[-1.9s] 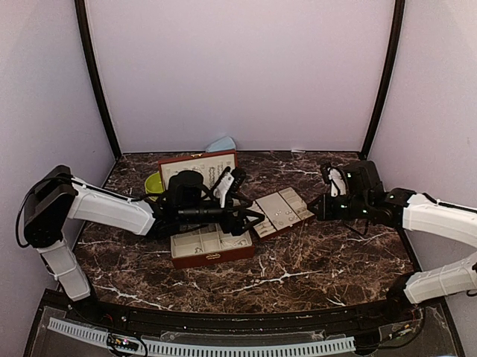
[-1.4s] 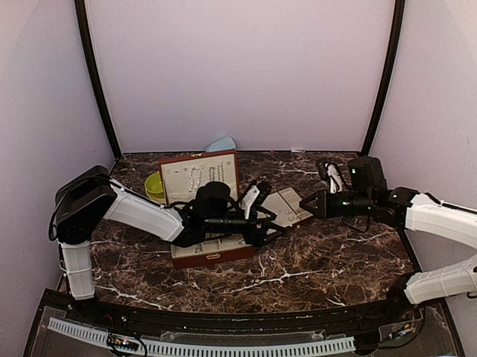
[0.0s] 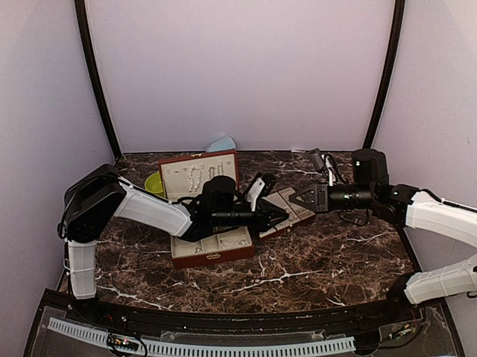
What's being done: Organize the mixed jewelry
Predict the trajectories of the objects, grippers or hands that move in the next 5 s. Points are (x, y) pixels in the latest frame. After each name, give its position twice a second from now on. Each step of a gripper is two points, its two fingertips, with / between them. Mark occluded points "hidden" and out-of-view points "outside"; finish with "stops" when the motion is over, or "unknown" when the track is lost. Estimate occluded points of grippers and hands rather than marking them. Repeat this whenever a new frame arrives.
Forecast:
thin chain necklace: (288, 218) (289, 219) (274, 224) (264, 227) (260, 225) (257, 224) (245, 208) (230, 187) (219, 180) (211, 171) (208, 165)
robot's left gripper: (285, 213)/(288, 217) (277, 218)/(277, 218) (269, 201)/(269, 202) (259, 202)/(259, 202) (258, 203)/(258, 203) (255, 200)/(255, 200) (237, 189)/(238, 191) (184, 178)/(200, 186) (174, 194)/(190, 204) (178, 189)/(194, 202) (164, 159)/(183, 168)
robot's right gripper: (290, 198)/(291, 198) (293, 200)/(294, 200) (282, 219)/(290, 216) (267, 218)/(274, 213) (260, 212)/(265, 210) (257, 208)/(257, 207) (250, 175)/(250, 175) (229, 150)/(229, 150) (215, 139)/(215, 139) (207, 127)/(207, 127) (202, 122)/(203, 122)

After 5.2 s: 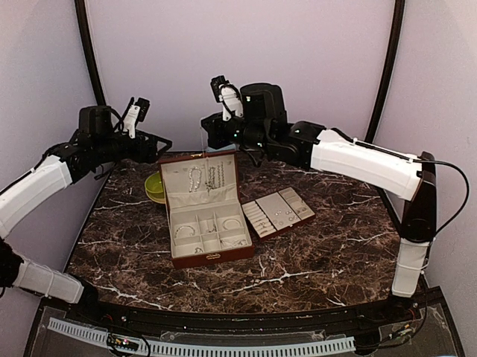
red-brown jewelry box: (206, 210) (206, 210) (209, 214) (217, 220) (220, 222) stops
thin chain necklace: (206, 164) (206, 176) (211, 177) (212, 174) (213, 176) (214, 178) (215, 182) (216, 186) (219, 189) (214, 184) (211, 185)
robot's left gripper: (154, 139)/(171, 144) (160, 162)/(173, 165) (163, 172)/(167, 174) (167, 180)/(171, 183) (172, 182)/(176, 185) stops
robot's right gripper: (203, 124)/(203, 124) (203, 136)/(203, 136) (204, 133)/(204, 133) (208, 127)/(208, 127) (208, 131)/(208, 131) (209, 134)/(209, 134) (210, 141)/(210, 141) (210, 148)/(210, 148) (211, 160)/(211, 160) (206, 148)/(206, 148) (203, 151)/(203, 151)

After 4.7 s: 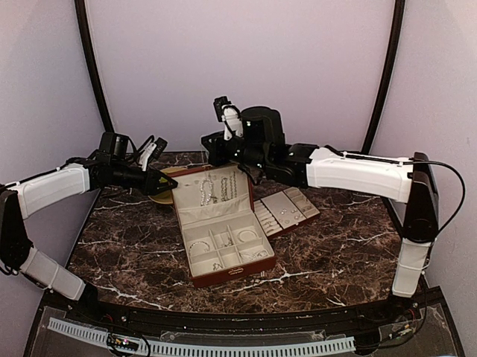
thin chain necklace: (212, 181) (210, 187) (218, 192) stops
robot's right gripper: (203, 141)/(203, 141) (205, 157)/(205, 157) (212, 165)/(212, 165) (215, 173)/(215, 173) (212, 167)/(212, 167) (212, 170)/(212, 170) (214, 178)/(214, 178) (211, 175)/(211, 175) (215, 176)/(215, 176) stops

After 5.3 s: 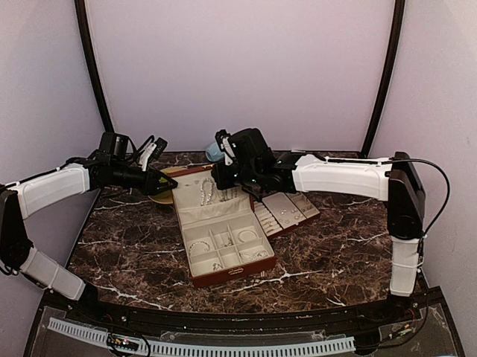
cream-lined jewelry tray: (284, 212) (284, 212) (284, 212) (284, 212) (284, 212) (284, 212) (283, 209) (294, 208) (312, 203) (310, 203) (256, 242)
robot's left gripper: (173, 182)/(177, 185) (173, 182)/(177, 185) (171, 177)/(179, 183) (143, 156)/(159, 163) (120, 162)/(140, 164) stops
robot's right gripper: (213, 173)/(216, 173) (211, 174)/(215, 173) (214, 171)/(228, 167) (276, 167)/(293, 166) (306, 198)/(317, 196) (305, 200)/(312, 198) (307, 200)/(308, 200) (322, 202)/(323, 202) (341, 199)/(342, 199) (342, 200)/(343, 200) (293, 233)/(294, 233)

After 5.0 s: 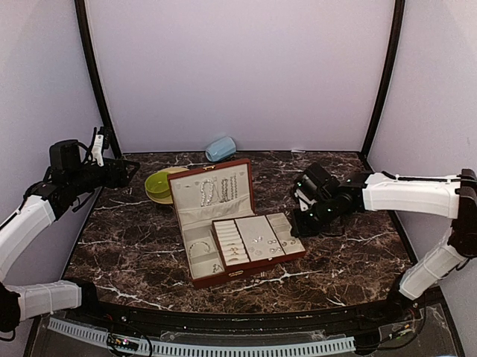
cream-lined jewelry tray: (258, 242) (226, 237) (226, 240) (226, 243) stops
robot's left gripper: (120, 163)/(139, 165) (119, 162)/(138, 165) (119, 162)/(138, 165) (119, 163)/(138, 165) (119, 162)/(138, 165) (119, 162)/(138, 165) (119, 162)/(138, 165) (124, 162)/(141, 163) (159, 159)/(171, 160) (175, 165)/(183, 164) (180, 174)/(187, 176)
robot's right gripper: (293, 233)/(294, 233) (261, 226)/(262, 225) (261, 230)/(262, 230) (260, 231)/(261, 231) (263, 232)/(264, 231) (260, 236)/(261, 236) (251, 237)/(262, 234) (257, 211)/(284, 208) (250, 181)/(275, 180) (243, 173)/(267, 171) (253, 156)/(277, 156)

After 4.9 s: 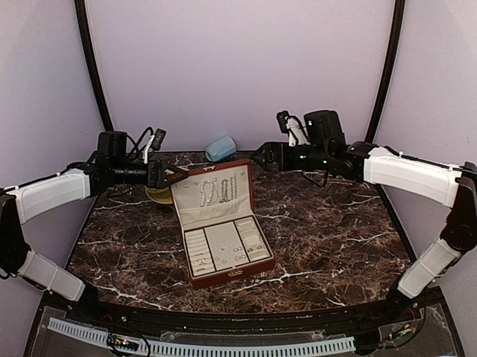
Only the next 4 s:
red-brown jewelry box: (221, 223) (224, 234) (227, 245) stops
robot's left gripper: (179, 174)/(187, 175) (191, 186)/(192, 191) (197, 205)/(195, 211) (205, 243)/(210, 249) (207, 258)/(211, 262) (206, 249)/(215, 258) (196, 187)/(215, 192) (109, 177)/(127, 172) (104, 198)/(123, 196)
robot's right gripper: (252, 157)/(276, 157) (259, 157)/(283, 157) (268, 165)/(289, 165) (253, 231)/(261, 230) (250, 244)/(256, 244) (246, 240)/(257, 239) (260, 180)/(282, 183) (346, 170)/(368, 179) (372, 184)/(395, 193)

